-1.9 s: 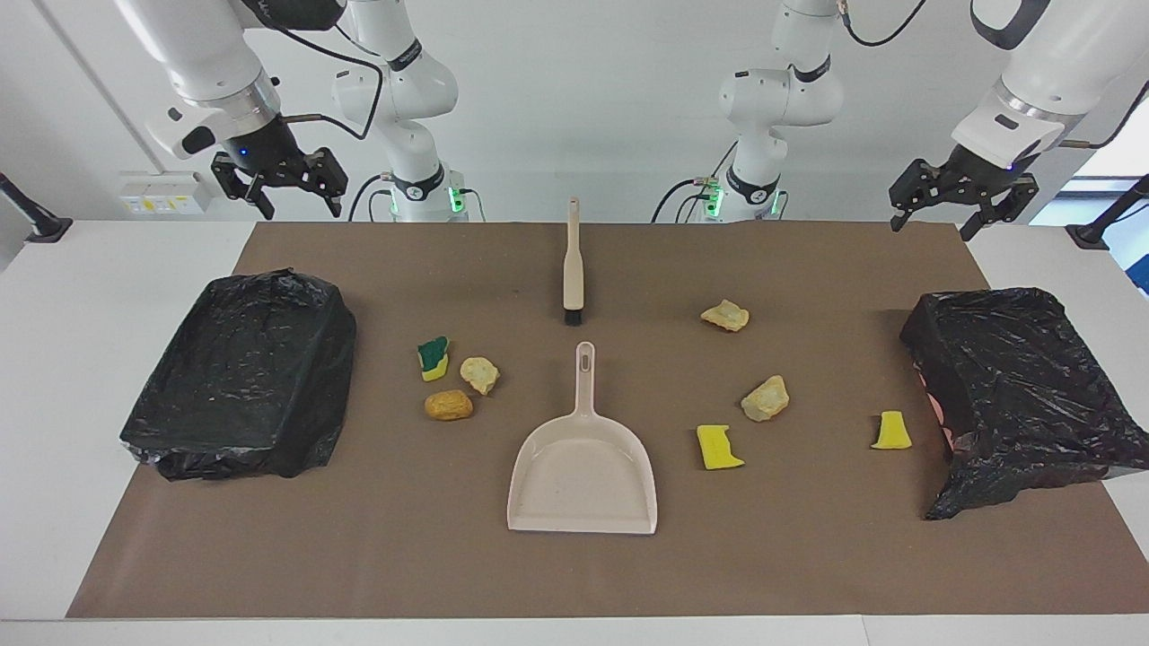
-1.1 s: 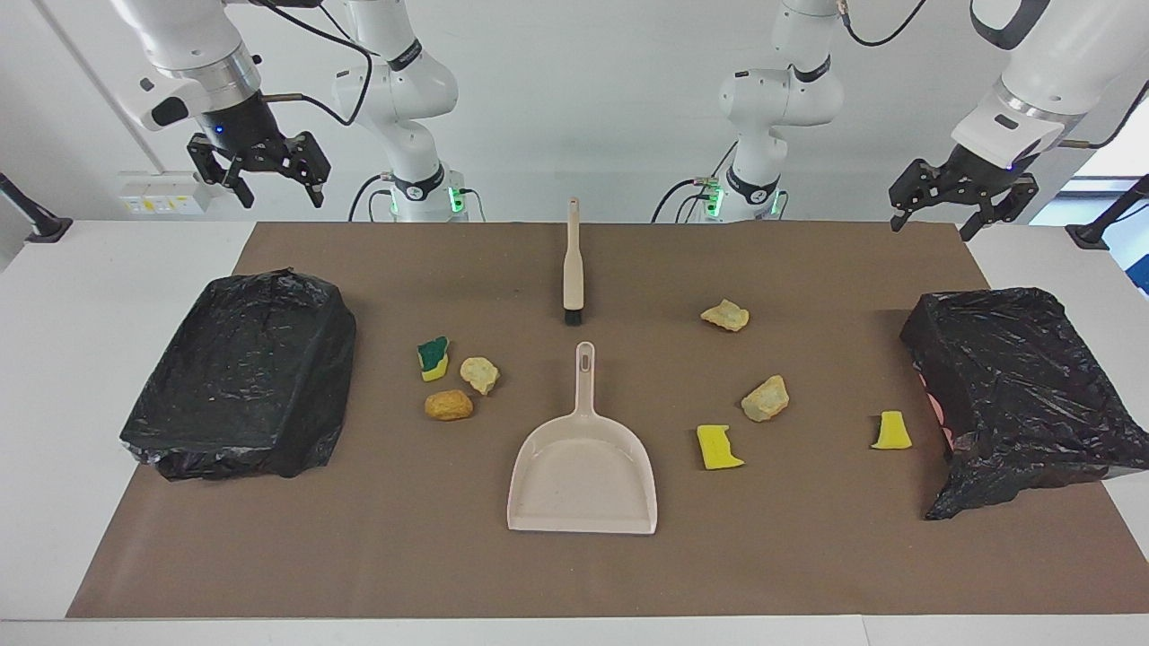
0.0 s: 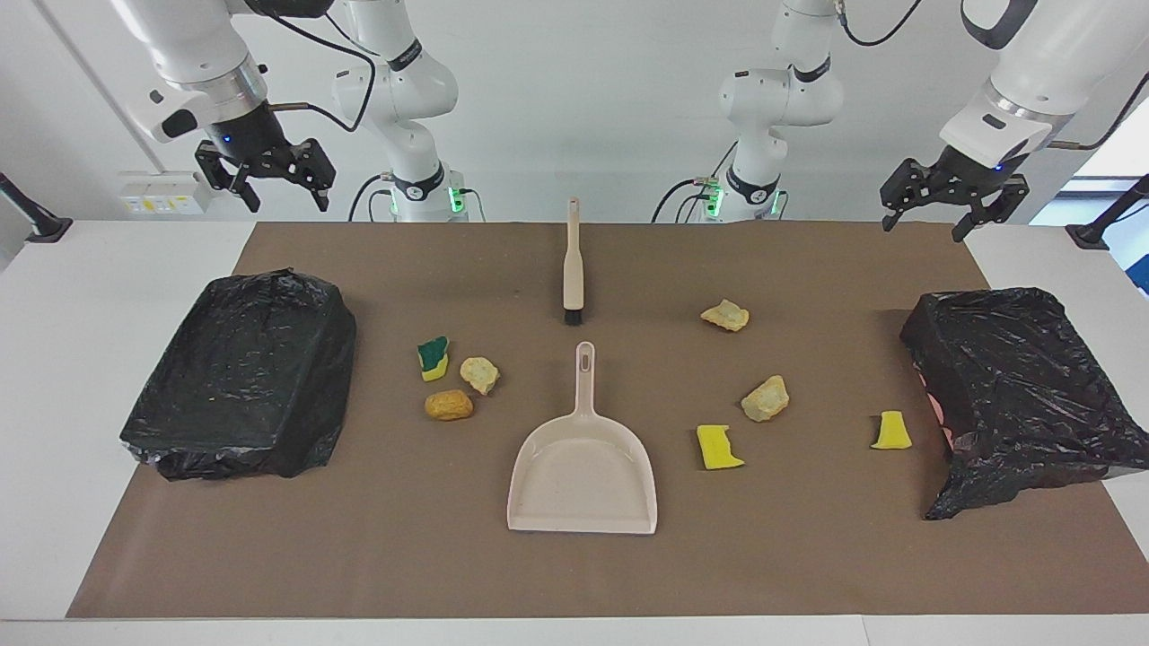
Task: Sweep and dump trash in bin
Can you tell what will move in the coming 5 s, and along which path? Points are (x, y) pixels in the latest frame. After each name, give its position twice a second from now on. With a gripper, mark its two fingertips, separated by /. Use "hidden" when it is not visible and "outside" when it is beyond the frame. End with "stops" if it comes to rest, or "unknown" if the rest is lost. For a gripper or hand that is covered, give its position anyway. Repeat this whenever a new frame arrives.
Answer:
beige hand brush: (573, 269) (573, 269) (573, 269) (573, 269) (573, 269) (573, 269) (573, 269) (574, 270) (616, 274) (735, 314) (843, 362)
robot's left gripper: (888, 227)/(953, 236) (808, 227)/(871, 236) (697, 220)/(754, 227) (622, 219)/(674, 225) (565, 224)/(610, 229) (554, 233)/(595, 238) (556, 237)/(593, 241) (575, 240)/(586, 241) (632, 245)/(644, 244) (736, 285)/(749, 282) (839, 337)/(853, 335)
robot's right gripper: (259, 208)/(323, 208) (265, 211)/(328, 210) (300, 246)/(363, 244) (302, 260)/(364, 259) (336, 313)/(396, 310) (363, 334)/(421, 332) (369, 340)/(425, 339) (369, 340)/(426, 339) (408, 336)/(464, 335) (485, 355)/(538, 359) (549, 378)/(600, 382)

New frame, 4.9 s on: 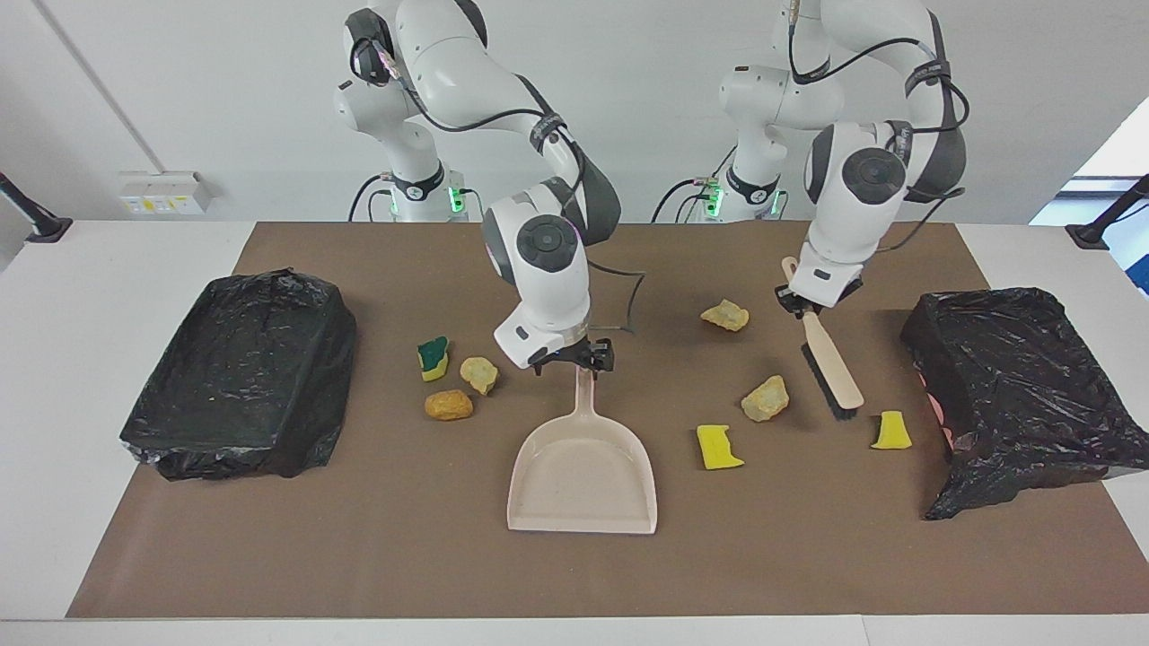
beige dustpan: (582, 463) (581, 463) (578, 462) (584, 461) (601, 450) (598, 412) (603, 388) (605, 379) stops
beige hand brush: (824, 353) (915, 393) (901, 396) (857, 395) (788, 388) (798, 380) (802, 380) (777, 379) (680, 354) (719, 376) (782, 436)
small yellow sponge piece: (890, 431) (890, 431) (885, 428) (845, 424) (768, 416) (770, 415) (774, 416) (763, 418) (651, 387) (623, 386) (623, 386)
pale bread chunk: (765, 398) (765, 398) (765, 398) (756, 397) (737, 393) (734, 393) (734, 393) (734, 393) (631, 372) (607, 366) (607, 366)
robot's left gripper: (823, 329)/(837, 326) (896, 358)/(911, 356) (884, 361)/(899, 359) (814, 356)/(828, 357) (769, 348)/(783, 348) (778, 341)/(791, 338) (775, 344)/(787, 342) (705, 332)/(718, 332) (648, 308)/(661, 310) (717, 333)/(731, 336) (784, 391)/(798, 394)
robot's right gripper: (548, 376)/(599, 380) (556, 374)/(607, 377) (566, 379)/(591, 381) (575, 379)/(592, 377) (542, 373)/(558, 365) (523, 351)/(535, 339) (528, 347)/(537, 334) (531, 340)/(539, 328) stops

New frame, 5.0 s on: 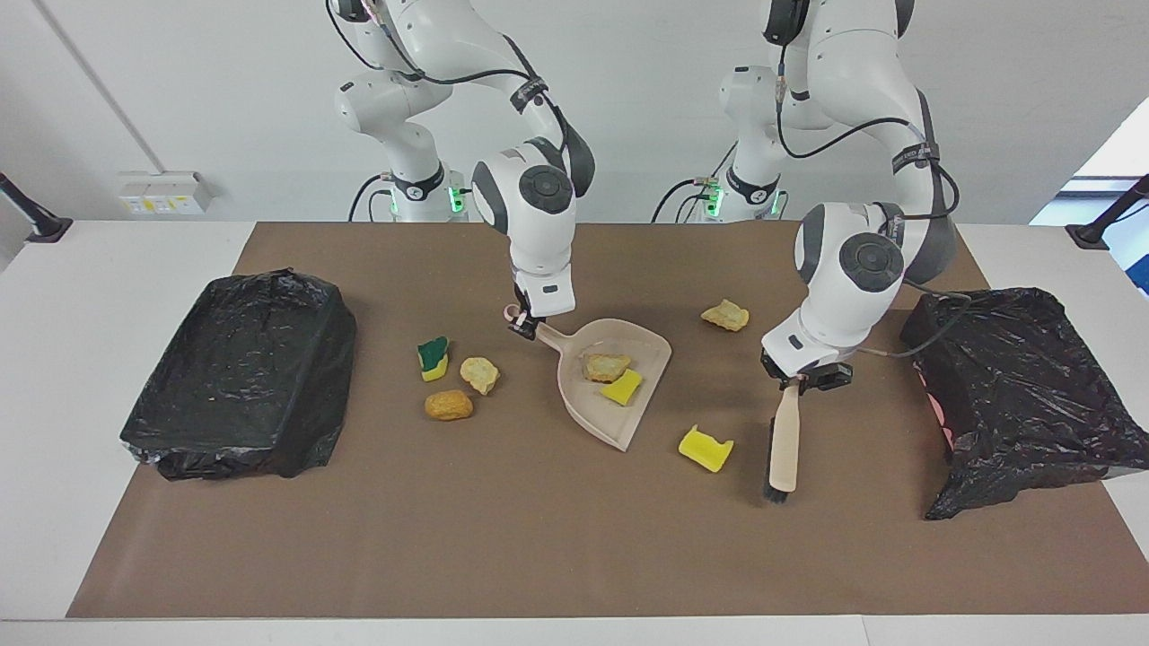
beige dustpan: (605, 373) (605, 373) (605, 373) (605, 373) (605, 372) (608, 356) (607, 341) (607, 341) (607, 342) stops
beige hand brush: (785, 436) (730, 431) (655, 378) (660, 359) (724, 324) (742, 298) (733, 281) (679, 298) (641, 307) (661, 295) (684, 281)
small yellow sponge piece: (623, 386) (623, 386) (612, 389) (607, 384) (609, 383) (615, 370) (619, 353) (618, 353) (611, 355) (609, 357) (605, 362)
large yellow sponge piece: (706, 449) (691, 447) (611, 415) (602, 406) (608, 408) (617, 393) (627, 375) (627, 374) (623, 376) (619, 379) (614, 384)
pale bread chunk: (607, 366) (607, 366) (607, 366) (607, 362) (607, 361) (608, 349) (605, 334) (605, 334) (600, 335) stops
crusty bread wedge: (725, 316) (725, 316) (725, 316) (725, 316) (725, 316) (725, 316) (721, 317) (675, 333) (640, 341) (634, 345) (633, 350)
robot's left gripper: (784, 389)/(798, 393) (731, 386)/(744, 391) (662, 336)/(674, 341) (678, 307)/(691, 309) (704, 278)/(717, 275) (711, 252)/(721, 245) (696, 262)/(704, 254) (645, 276)/(655, 272) (617, 273)/(629, 272) (642, 263)/(655, 263) (669, 235)/(682, 234)

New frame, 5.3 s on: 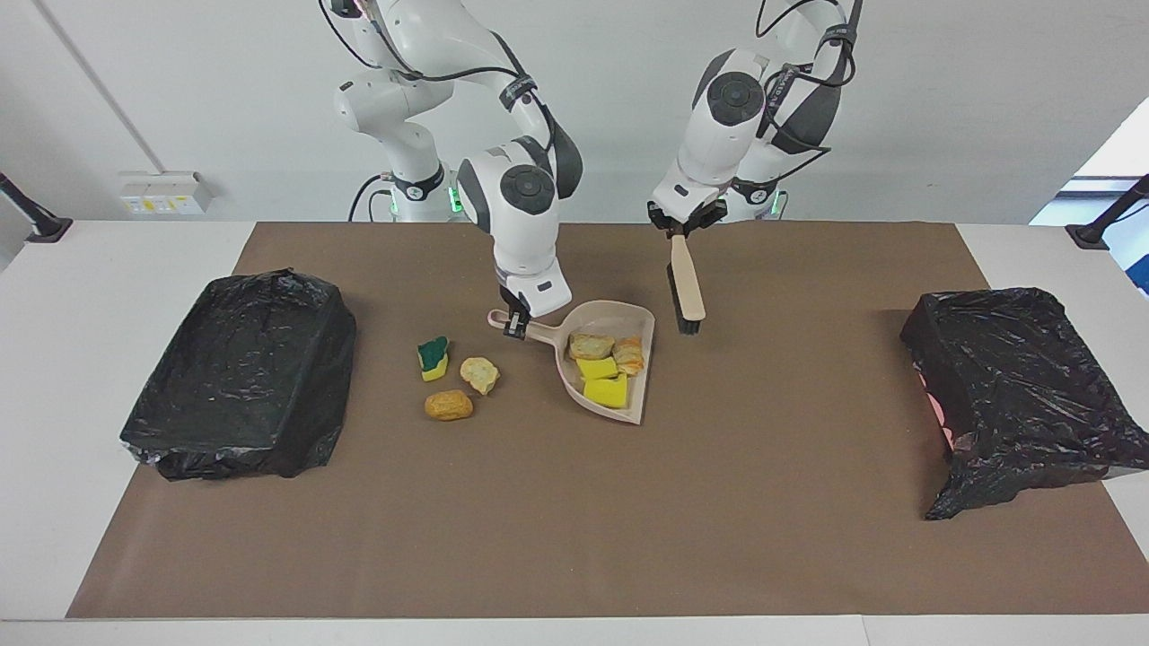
beige dustpan: (596, 355) (481, 383) (367, 371) (279, 352) (223, 338) (178, 328) (172, 327) (161, 326) (151, 319) (159, 295) (195, 269)
beige hand brush: (684, 276) (633, 243) (628, 242) stops
small yellow sponge piece: (598, 366) (473, 392) (358, 383) (271, 365) (225, 350) (202, 340) (219, 336) (227, 333) (227, 335) (232, 329) (217, 333)
large yellow sponge piece: (607, 389) (467, 422) (351, 412) (264, 392) (222, 376) (201, 365) (215, 360) (226, 356) (239, 362) (243, 356) (238, 392)
pale bread chunk: (591, 346) (477, 368) (362, 356) (275, 339) (225, 326) (203, 318) (231, 315) (257, 314) (267, 321) stops
crusty bread wedge: (628, 355) (516, 387) (404, 373) (319, 354) (271, 340) (259, 332) (286, 331) (294, 329) stops
robot's left gripper: (650, 221)/(663, 220) (615, 212)/(626, 211) (616, 216)/(627, 215) (614, 213)/(625, 213) (605, 233)/(635, 231) (658, 268)/(708, 271) (763, 255)/(824, 260) (843, 212)/(911, 216) (858, 213)/(926, 218) (875, 208)/(942, 212) (882, 207)/(950, 210)
robot's right gripper: (482, 339)/(490, 325) (395, 336)/(408, 322) (272, 331)/(287, 317) (158, 311)/(174, 297) (78, 298)/(93, 284) (56, 307)/(65, 291) (57, 318)/(57, 301) (37, 321)/(35, 303) (32, 310)/(29, 292) (45, 253)/(45, 234) (106, 228)/(113, 211)

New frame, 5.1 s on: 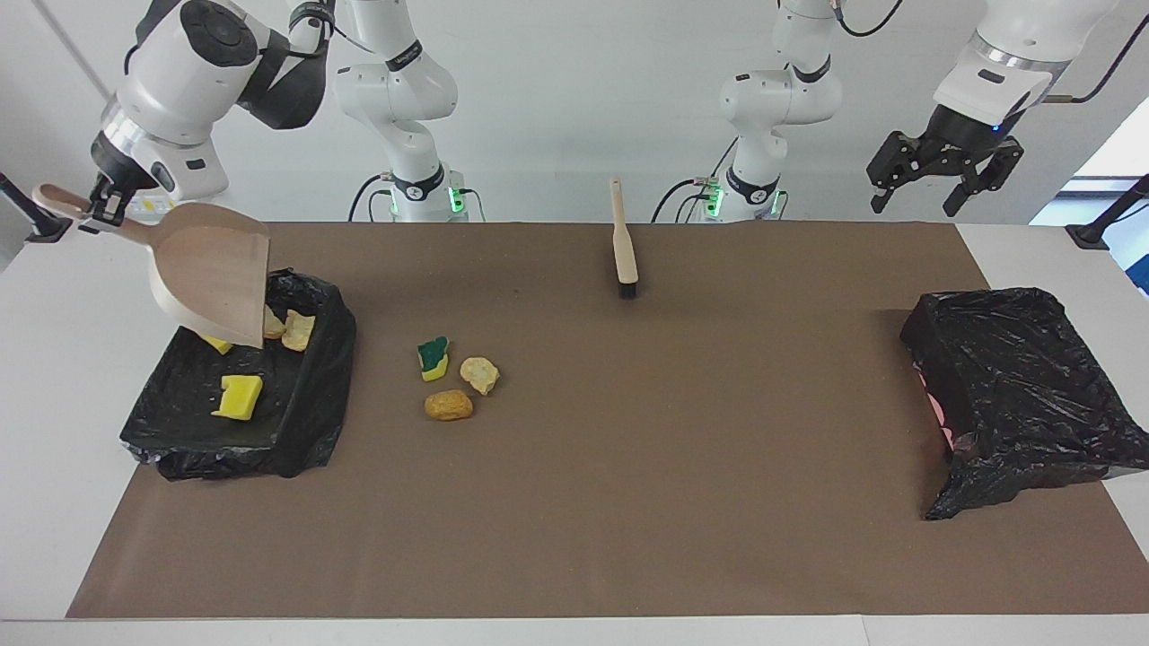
beige dustpan: (199, 266) (266, 291) (375, 327) (508, 363) (618, 403) (637, 419) (641, 431) stops
robot's left gripper: (885, 207)/(952, 210) (892, 204)/(960, 208) (896, 204)/(964, 208) (889, 199)/(955, 203) (886, 195)/(952, 199) (887, 194)/(953, 198) (897, 194)/(963, 197) (904, 194)/(969, 197) (903, 198)/(968, 200) (865, 230)/(931, 234) (750, 300)/(809, 299)
robot's right gripper: (117, 228)/(125, 212) (221, 237)/(238, 227) (346, 254)/(365, 248) (491, 283)/(510, 280) (610, 317)/(627, 318) (627, 340)/(644, 340) (618, 347)/(636, 345) (617, 350)/(640, 349) (599, 333)/(650, 330) (557, 274)/(610, 273) (585, 219)/(632, 214)

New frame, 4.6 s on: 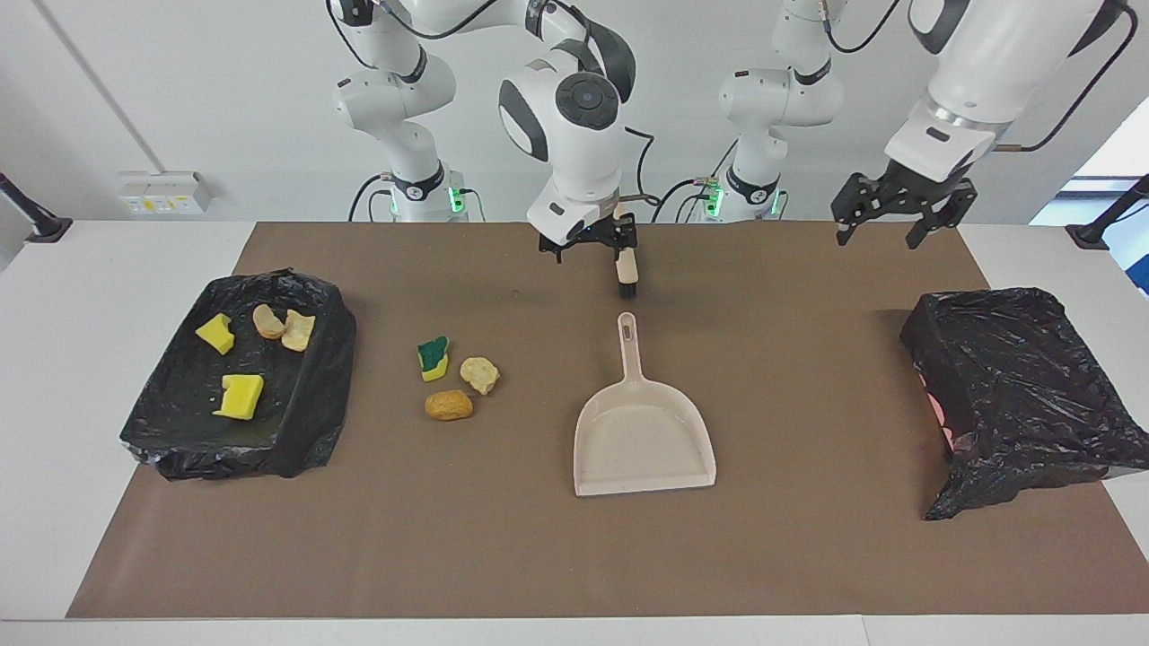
beige dustpan: (641, 431) (641, 431) (641, 431) (641, 431) (641, 430) (639, 429) (634, 432) (632, 434) (618, 408) (604, 383) (597, 366)
beige hand brush: (623, 246) (623, 246) (623, 246) (623, 246) (623, 246) (623, 246) (613, 248) (559, 264) (475, 320) (404, 371) (427, 375)
robot's left gripper: (845, 241)/(909, 244) (731, 308)/(789, 307) (637, 343)/(690, 342) (618, 357)/(668, 357) (612, 363)/(661, 363) (628, 367)/(644, 368) (638, 365)/(655, 367) (661, 370)/(676, 378) (679, 364)/(689, 377) (660, 348)/(667, 362) (652, 333)/(658, 346)
robot's right gripper: (561, 261)/(613, 259) (587, 212)/(633, 208) (591, 203)/(631, 201) (593, 201)/(633, 199) (598, 203)/(630, 201) (611, 205)/(622, 205) (610, 208)/(621, 208) (556, 216)/(568, 216) (474, 276)/(487, 276) (394, 318)/(408, 318) (413, 323)/(427, 323)

